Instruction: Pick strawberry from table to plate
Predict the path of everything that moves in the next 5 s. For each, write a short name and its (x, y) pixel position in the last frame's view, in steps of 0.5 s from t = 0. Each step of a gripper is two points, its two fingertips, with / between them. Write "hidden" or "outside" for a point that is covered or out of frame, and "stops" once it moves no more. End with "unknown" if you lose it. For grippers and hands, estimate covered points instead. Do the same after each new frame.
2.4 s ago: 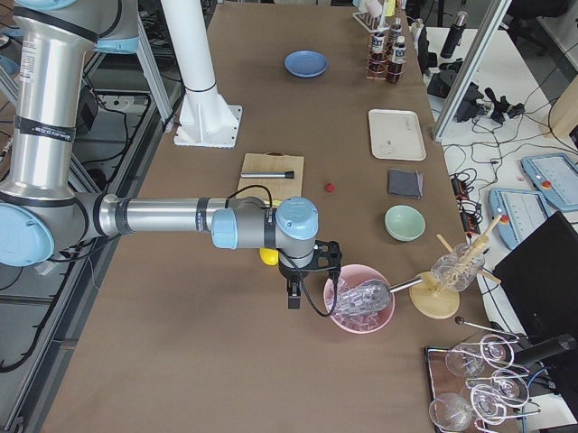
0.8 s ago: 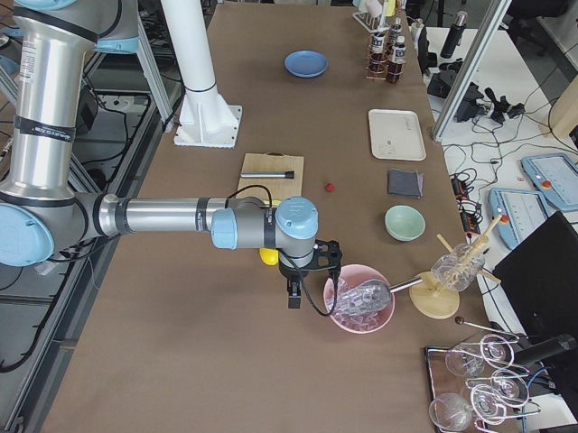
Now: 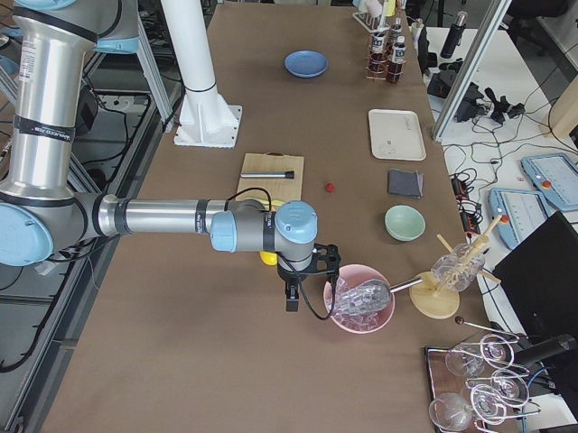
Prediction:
blue plate: (306, 64) (306, 64) (306, 64) (306, 64) (306, 64) (306, 65) (306, 66) (312, 70) (329, 82) (329, 100) (326, 119)
robot's left gripper: outside outside (331, 12)/(327, 19) (322, 34)/(318, 39) (314, 51)/(311, 55) (313, 55)/(310, 59) (312, 58)/(312, 59) (319, 62)/(319, 62) (333, 76)/(333, 76) (331, 96)/(331, 96) (326, 107)/(326, 107)
robot's right gripper: (292, 274)/(292, 305) (296, 265)/(296, 296) (303, 254)/(307, 284) (306, 235)/(310, 263) (307, 227)/(311, 255) stops

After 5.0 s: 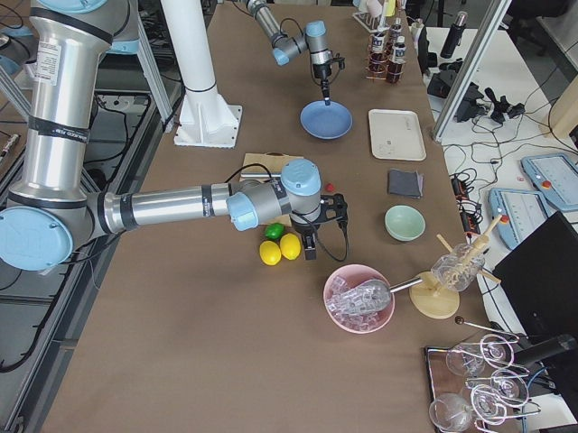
red strawberry: (330, 188) hidden hidden hidden (330, 188) (330, 188) (330, 188) hidden hidden hidden (330, 175)
robot's left gripper: (326, 107)/(326, 107) (328, 105)/(328, 107) (327, 84)/(325, 90) (330, 49)/(326, 57) (336, 11)/(329, 19) outside outside stops
robot's right gripper: (306, 227)/(310, 254) (306, 228)/(310, 256) (320, 210)/(322, 235) (326, 183)/(326, 204) (324, 168)/(323, 187) (323, 163)/(323, 182) (323, 171)/(323, 190) (328, 174)/(329, 191) (328, 178)/(329, 193) (328, 182)/(328, 192) (329, 173)/(329, 179)

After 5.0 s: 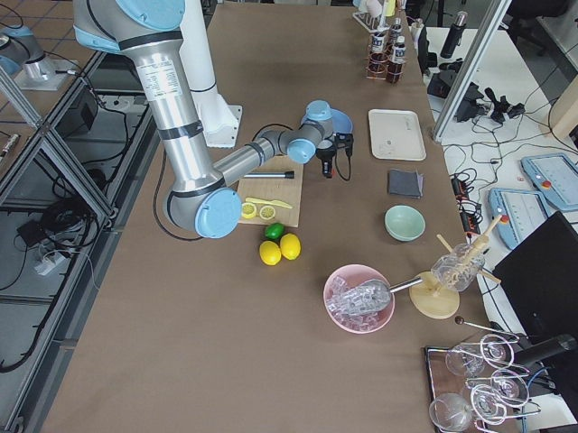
red strawberry: (330, 175) (329, 150) (327, 137) (325, 131) (323, 126) (324, 125) (325, 124) hidden hidden (325, 124) (325, 124)
robot's right gripper: (329, 171)/(329, 178) (330, 146)/(329, 152) (331, 127)/(329, 133) (326, 123)/(324, 128) (323, 124)/(321, 129) (325, 123)/(323, 129) (332, 116)/(326, 130) (347, 121)/(342, 136) (349, 162)/(349, 180) (338, 215)/(343, 238) (317, 260)/(324, 288)

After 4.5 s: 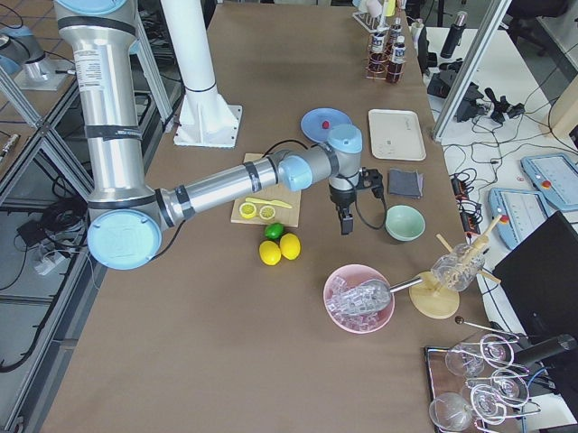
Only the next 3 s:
robot's right gripper: (339, 212)/(344, 235) (318, 259)/(325, 286) (307, 286)/(311, 316) (303, 290)/(306, 321) stops

